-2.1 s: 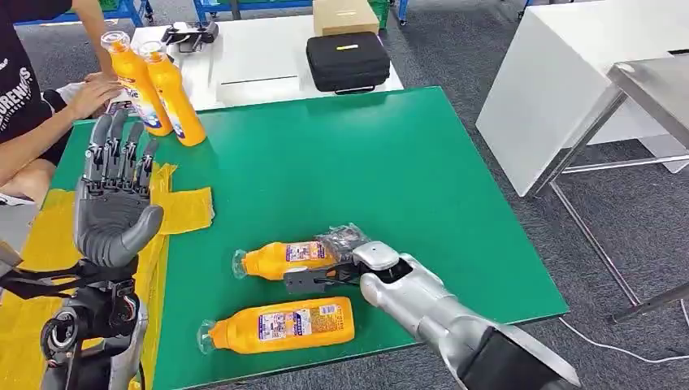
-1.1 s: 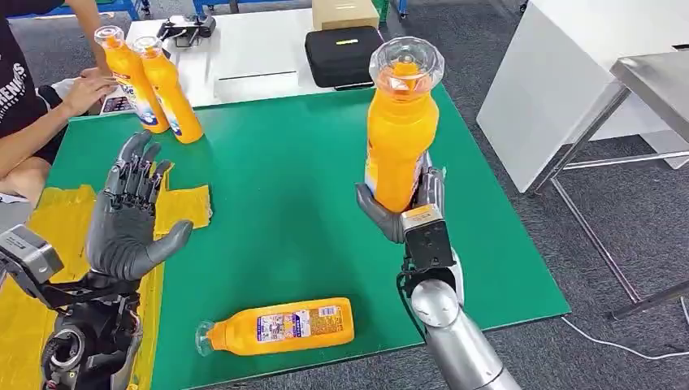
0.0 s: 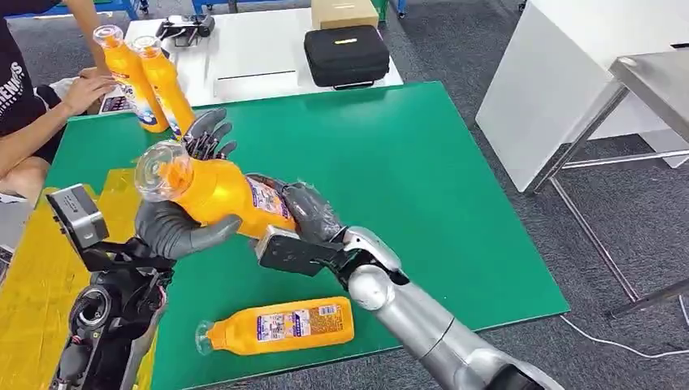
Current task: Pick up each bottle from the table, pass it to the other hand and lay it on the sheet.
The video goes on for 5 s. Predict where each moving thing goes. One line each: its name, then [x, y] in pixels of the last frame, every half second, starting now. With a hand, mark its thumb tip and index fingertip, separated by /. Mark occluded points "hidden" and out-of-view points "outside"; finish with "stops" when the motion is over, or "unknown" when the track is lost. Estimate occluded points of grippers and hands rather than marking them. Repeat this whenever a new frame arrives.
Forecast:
orange bottle with clear cap: [223, 198] [222, 209] [223, 208] [223, 210] [223, 211] [200, 201] [95, 186] [48, 195] [56, 197] [98, 208] [118, 229]
left robot hand: [237, 220]/[234, 144] [239, 225]/[234, 151] [238, 217]/[243, 175] [238, 216]/[238, 183] [241, 216]/[239, 186] [209, 199]/[200, 173] [149, 176]/[125, 163] [121, 207]/[122, 170] [123, 209]/[124, 171] [161, 225]/[173, 195] [171, 240]/[183, 212]
right robot hand: [255, 239]/[248, 176] [250, 246]/[243, 186] [250, 243]/[244, 185] [250, 244]/[244, 185] [245, 245]/[244, 170] [255, 233]/[274, 139] [309, 220]/[365, 108] [328, 237]/[393, 115] [332, 239]/[394, 117] [328, 256]/[374, 138] [323, 261]/[363, 147]

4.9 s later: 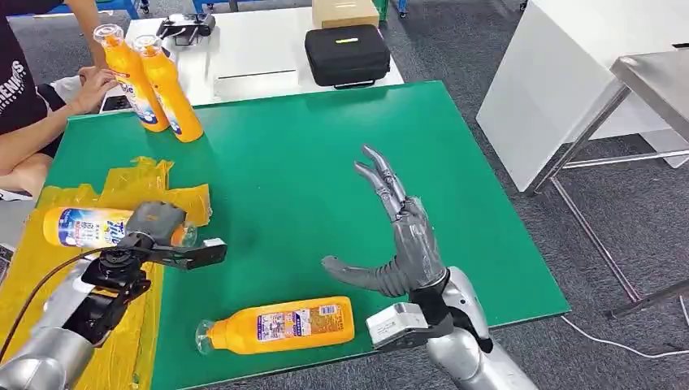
orange bottle with clear cap: [116, 229] [126, 225] [127, 225] [130, 228] [133, 231] [134, 232] [123, 164] [133, 119] [143, 110] stops
orange bottle with clear cap: [280, 326] [280, 326] [280, 326] [280, 326] [280, 326] [280, 326] [280, 324] [279, 323] [299, 291] [333, 240] [367, 188]
left robot hand: [170, 241]/[183, 214] [174, 237]/[185, 205] [175, 237]/[185, 192] [172, 232]/[158, 188] [169, 225]/[124, 186] [154, 220]/[104, 175] [154, 224]/[103, 167] [156, 228]/[101, 162] [164, 234]/[113, 166] [178, 242]/[137, 174] [192, 250]/[161, 183]
right robot hand: [324, 261]/[364, 147] [321, 262]/[358, 148] [321, 263]/[357, 148] [320, 302]/[325, 207] [318, 350]/[287, 280] [321, 357]/[282, 299] [323, 351]/[288, 298] [322, 346]/[289, 296] [330, 322]/[313, 269] [345, 284]/[355, 226] [360, 247]/[396, 183]
human hand on the left: [105, 88]/[116, 74] [105, 88]/[116, 74] [105, 87]/[115, 73] [87, 94]/[95, 78] [63, 102]/[70, 85] [87, 179]/[106, 184] [119, 163]/[140, 179] [134, 131]/[156, 146] [127, 121]/[148, 133] [112, 120]/[131, 131] [98, 119]/[114, 129]
human hand on the right: [80, 73]/[101, 90] [80, 73]/[101, 90] [80, 73]/[99, 93] [80, 73]/[97, 100] [81, 73]/[94, 108] stops

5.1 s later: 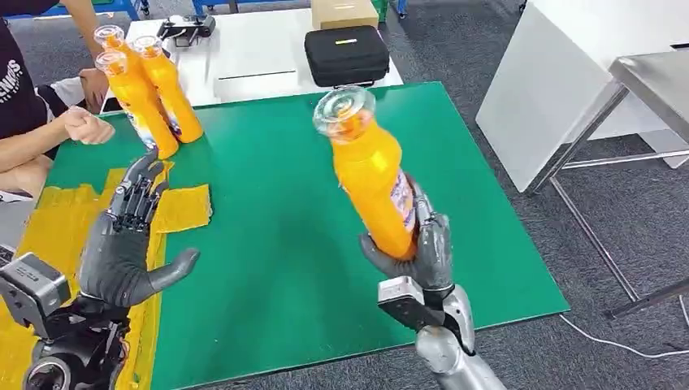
orange bottle with clear cap: [374, 178] [334, 192] [294, 207] [260, 220] [251, 227] [250, 231] [227, 217] [199, 198] [165, 195] [127, 202] [89, 210]
left robot hand: [195, 252]/[166, 184] [216, 252]/[195, 177] [237, 253]/[225, 170] [254, 253]/[249, 166] [252, 252]/[248, 178] [250, 251]/[258, 195] [233, 231]/[237, 184] [213, 207]/[207, 166] [191, 202]/[184, 166] [169, 211]/[167, 177] [147, 219]/[149, 188]
right robot hand: [363, 239]/[405, 175] [337, 248]/[366, 182] [312, 257]/[327, 190] [290, 265]/[294, 197] [284, 271]/[286, 203] [281, 275]/[283, 205] [287, 268]/[301, 188] [294, 257]/[323, 165] [327, 258]/[357, 157] [376, 265]/[398, 159] [426, 272]/[440, 161]
human hand on the left: [95, 119]/[111, 128] [99, 110]/[114, 120] [102, 102]/[117, 112] [106, 95]/[120, 106] [106, 95]/[120, 107] [105, 95]/[115, 108] stops

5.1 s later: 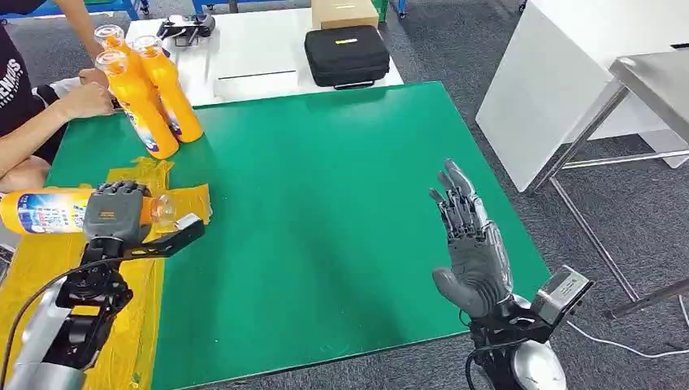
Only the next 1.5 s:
orange bottle with clear cap: [82, 211] [96, 221] [106, 229] [105, 229]
left robot hand: [142, 221]/[145, 191] [150, 230]/[155, 192] [163, 235]/[168, 188] [175, 233]/[177, 191]
right robot hand: [436, 274]/[448, 162] [409, 276]/[441, 165] [417, 271]/[439, 168] [439, 261]/[446, 166]
human hand on the left: [104, 92]/[114, 105] [103, 93]/[112, 103] [83, 131]/[79, 144] [58, 182]/[34, 208]

